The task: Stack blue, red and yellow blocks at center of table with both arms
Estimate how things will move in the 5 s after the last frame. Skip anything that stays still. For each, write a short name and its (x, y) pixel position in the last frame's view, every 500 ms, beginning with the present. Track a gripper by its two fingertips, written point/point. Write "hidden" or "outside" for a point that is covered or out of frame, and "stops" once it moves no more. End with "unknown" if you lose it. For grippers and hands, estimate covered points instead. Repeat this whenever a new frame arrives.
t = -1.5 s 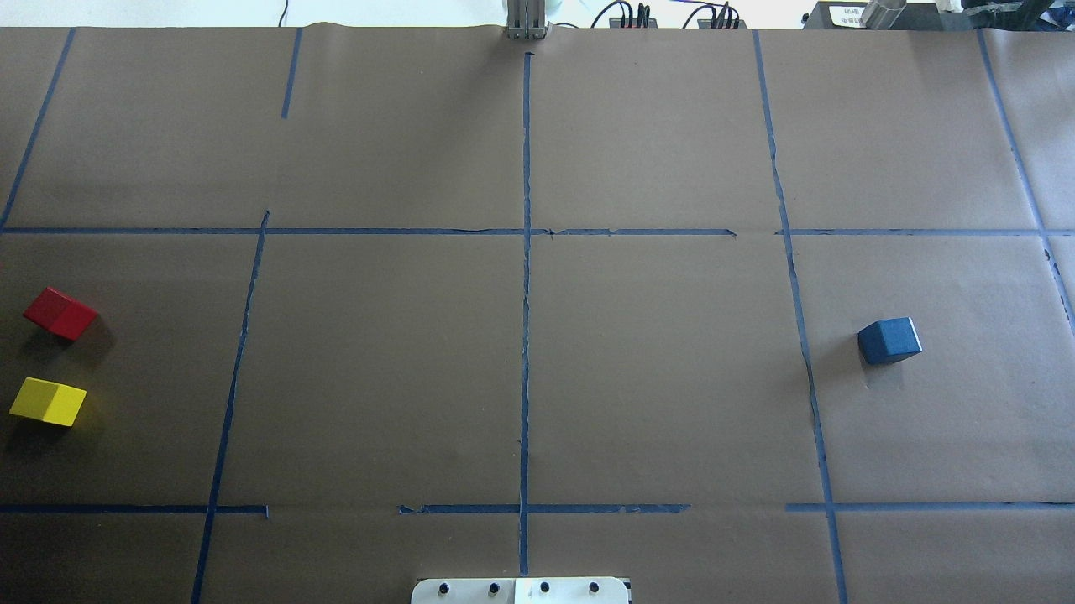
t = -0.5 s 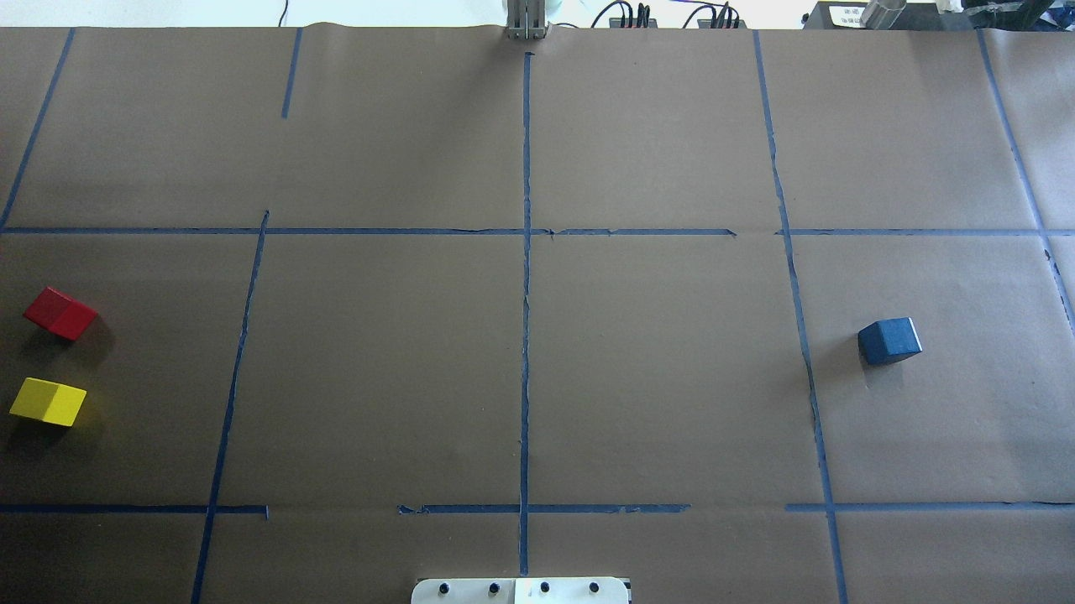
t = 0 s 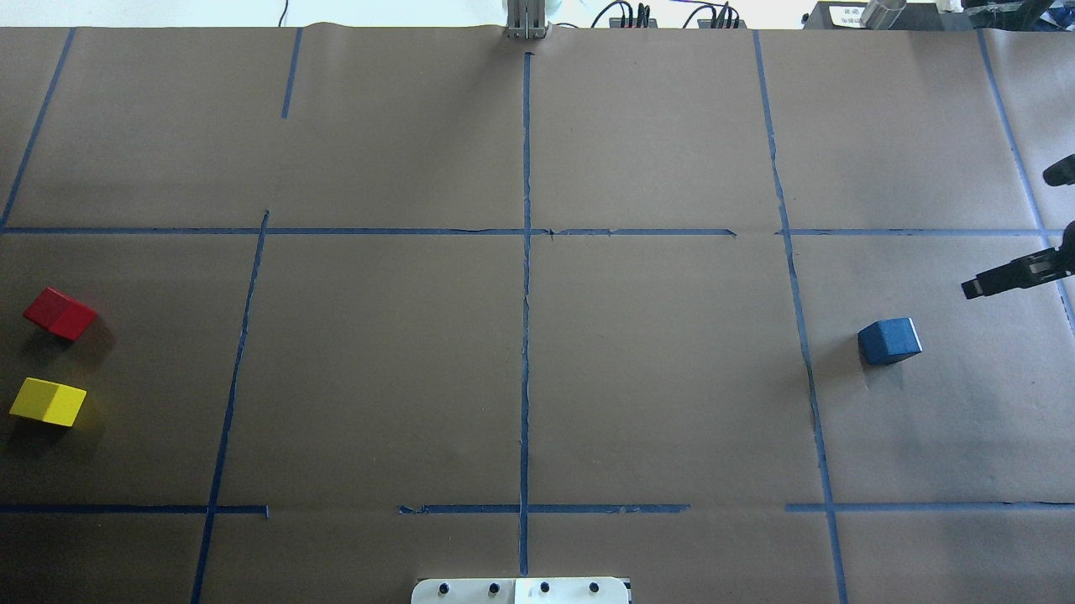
blue block: (890, 341) (890, 341) (890, 341) (887, 341) (875, 331) (748, 297) (671, 296) (602, 301) (534, 306) (521, 307) (521, 307)
robot's right gripper: (955, 328)/(1005, 315) (867, 336)/(921, 335) (846, 365)/(901, 361) (840, 385)/(890, 380) (836, 375)/(867, 372) (730, 331)/(764, 330) (565, 311)/(601, 312) (501, 321)/(537, 325) (498, 324)/(535, 328) (481, 288)/(542, 296) (577, 211)/(640, 215)

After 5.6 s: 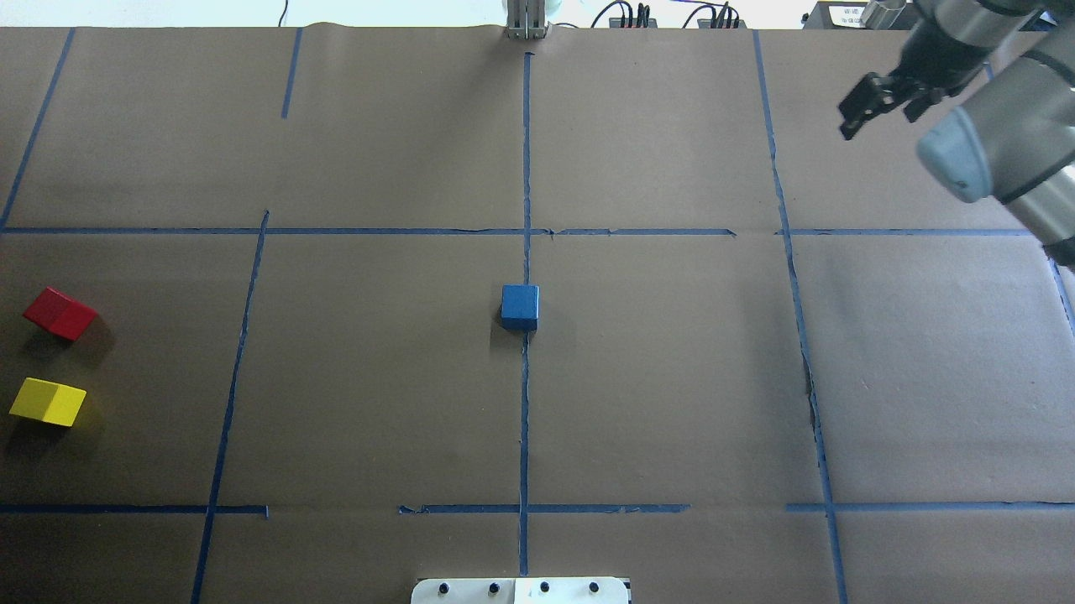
red block: (61, 314) (61, 314) (61, 314) (61, 314) (61, 314) (61, 314) (61, 314) (62, 314) (83, 302) (158, 276) (289, 262)
robot's left gripper: outside outside outside outside outside/(26, 327) outside/(42, 333) (22, 299)/(70, 324) (40, 313)/(86, 337) (73, 311)/(101, 326) (133, 267)/(162, 279) (284, 265)/(316, 269)
robot's right gripper: (839, 176)/(896, 163) (1062, 258)/outside outside outside stops

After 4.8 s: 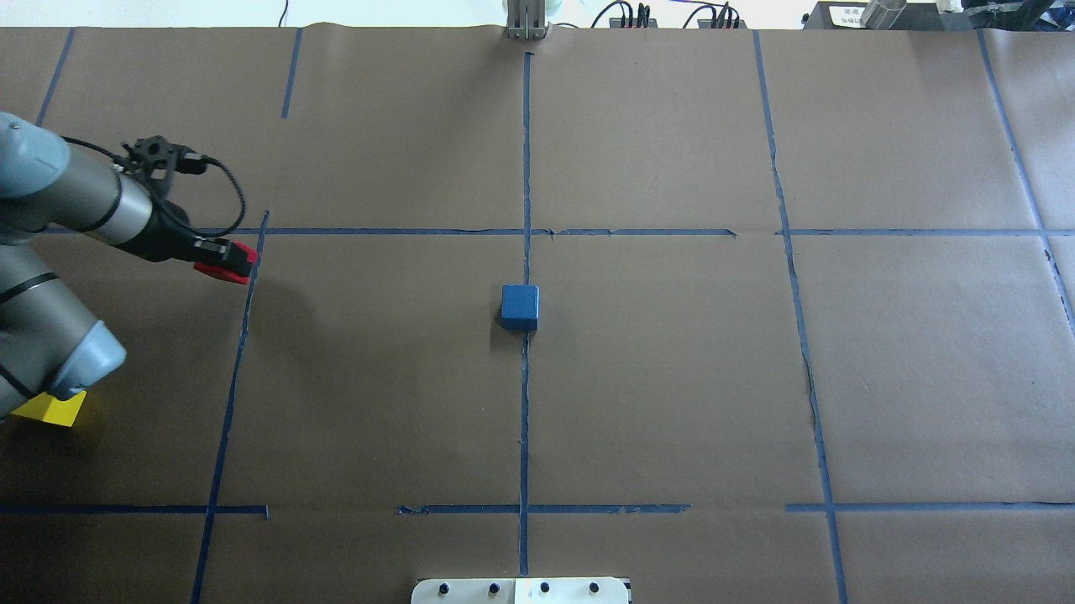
red block: (225, 262) (371, 263) (494, 305) (527, 307) (526, 305) stops
robot's left gripper: (217, 264)/(247, 271) (361, 271)/(396, 272) (476, 310)/(515, 310) (513, 317)/(551, 318) (506, 307)/(544, 309) (503, 308)/(541, 310) (501, 309)/(544, 312) (479, 277)/(544, 281) (351, 235)/(414, 246) (122, 276)/(178, 302) outside/(53, 369)

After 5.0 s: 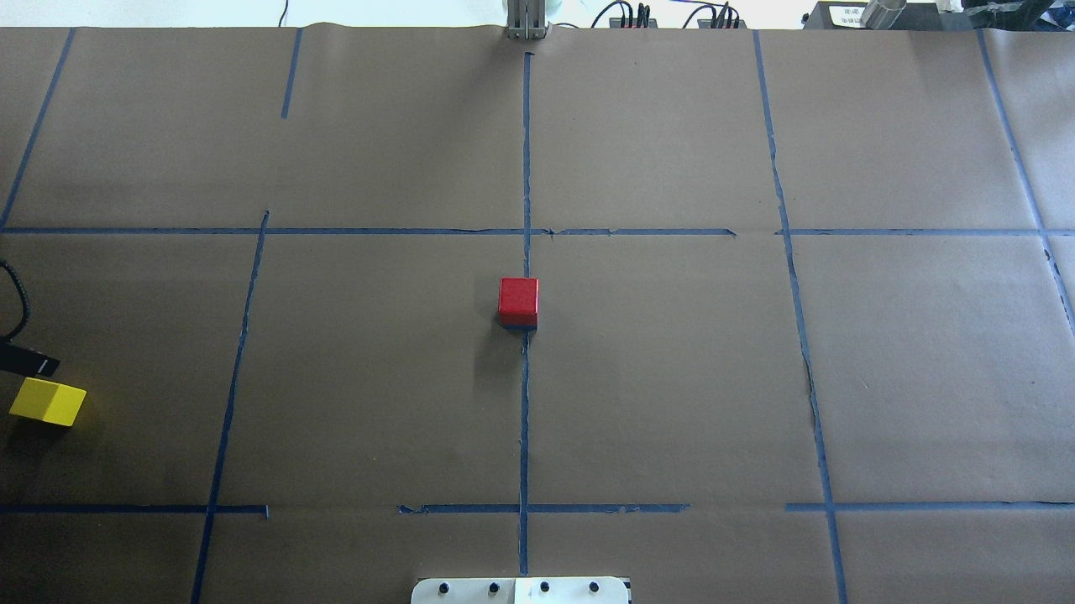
yellow block: (49, 401) (49, 401) (49, 401) (49, 401) (53, 399) (70, 393) (172, 334) (316, 287) (469, 279) (512, 283) (519, 282)
robot's left gripper: (2, 342)/(58, 366) outside/(44, 374) outside/(53, 379) (11, 393)/(70, 402) (19, 409)/(77, 420) (54, 410)/(87, 418) (137, 362)/(169, 371) (306, 305)/(345, 312) (460, 295)/(502, 300) (494, 302)/(535, 307) (503, 300)/(543, 305)

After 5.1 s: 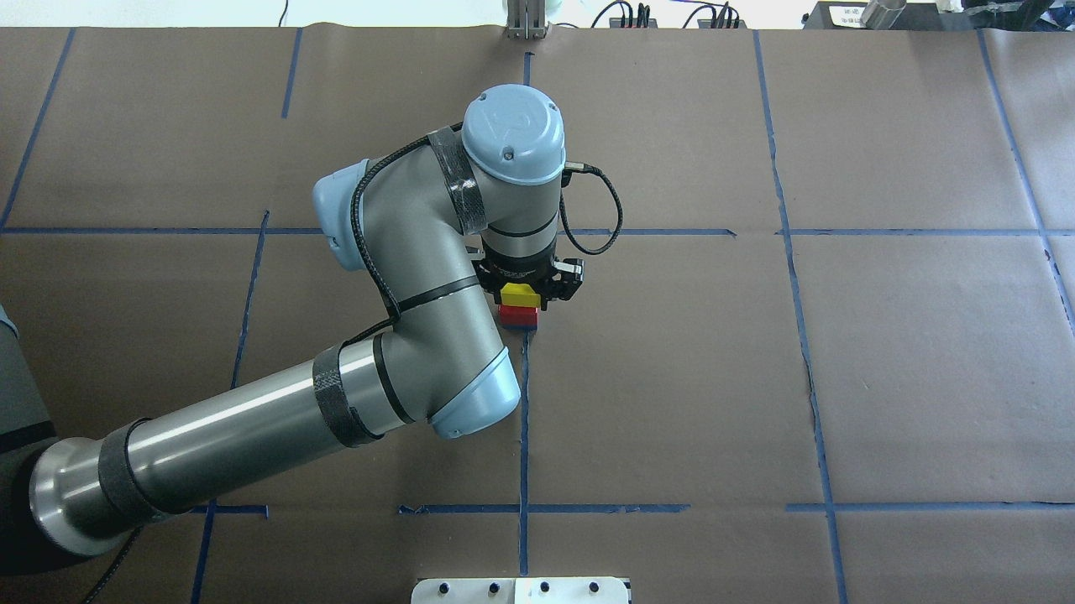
robot's left gripper: (503, 301)/(543, 306) (501, 301)/(541, 306) (500, 301)/(540, 306) (488, 291)/(554, 299) (454, 251)/(526, 259) (282, 214)/(348, 233) outside/(37, 206) outside outside outside outside

